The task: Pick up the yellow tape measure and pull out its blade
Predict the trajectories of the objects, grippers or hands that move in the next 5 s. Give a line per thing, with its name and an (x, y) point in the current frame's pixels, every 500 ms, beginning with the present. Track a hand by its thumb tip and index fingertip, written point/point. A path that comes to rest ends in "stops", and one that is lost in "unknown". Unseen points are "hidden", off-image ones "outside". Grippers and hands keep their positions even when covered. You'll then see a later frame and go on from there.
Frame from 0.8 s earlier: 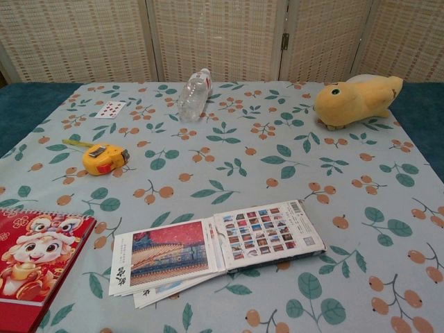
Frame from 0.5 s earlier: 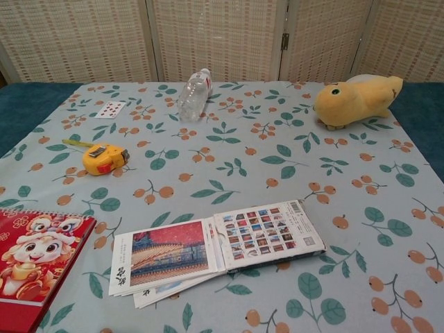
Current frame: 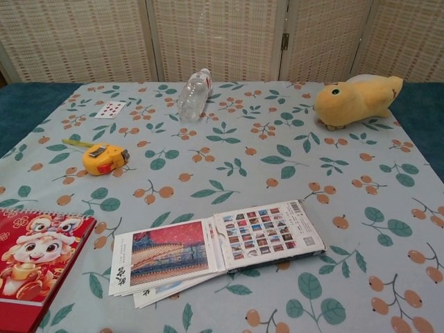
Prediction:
yellow tape measure: (105, 158) (105, 158) (105, 158) (105, 158) (105, 158) (105, 158) (110, 150) (126, 138) (160, 120) (191, 112) (209, 116)
left robot hand: outside (19, 148)/(57, 81) (47, 153)/(84, 101) (72, 162)/(108, 130) (84, 169)/(117, 144) (88, 171)/(119, 146) (95, 165)/(122, 136) (113, 156)/(137, 122) (146, 142)/(170, 101) (176, 135)/(200, 91) (195, 141)/(217, 95)
right robot hand: outside outside outside outside outside outside outside outside outside (325, 113)/(299, 86) (272, 113)/(252, 92)

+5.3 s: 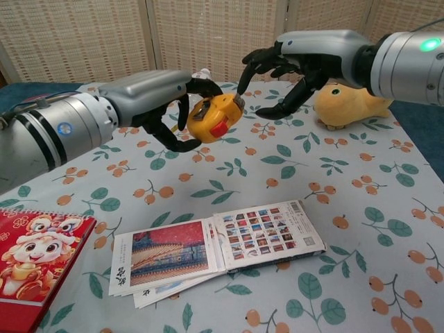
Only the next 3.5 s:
yellow tape measure: (214, 117) (216, 119) (217, 121) (215, 123) (215, 125) (203, 126) (172, 120) (153, 113)
left robot hand: (201, 142)/(223, 96) (203, 144)/(225, 97) (203, 145)/(228, 100) (201, 146)/(223, 101) (201, 148)/(223, 104) (189, 148)/(211, 106) (156, 142)/(177, 103) (135, 135)/(154, 96)
right robot hand: (256, 112)/(239, 94) (254, 115)/(241, 98) (255, 119)/(242, 103) (260, 119)/(246, 105) (258, 123)/(262, 116) (262, 120)/(266, 113) (286, 114)/(291, 107) (318, 106)/(323, 99)

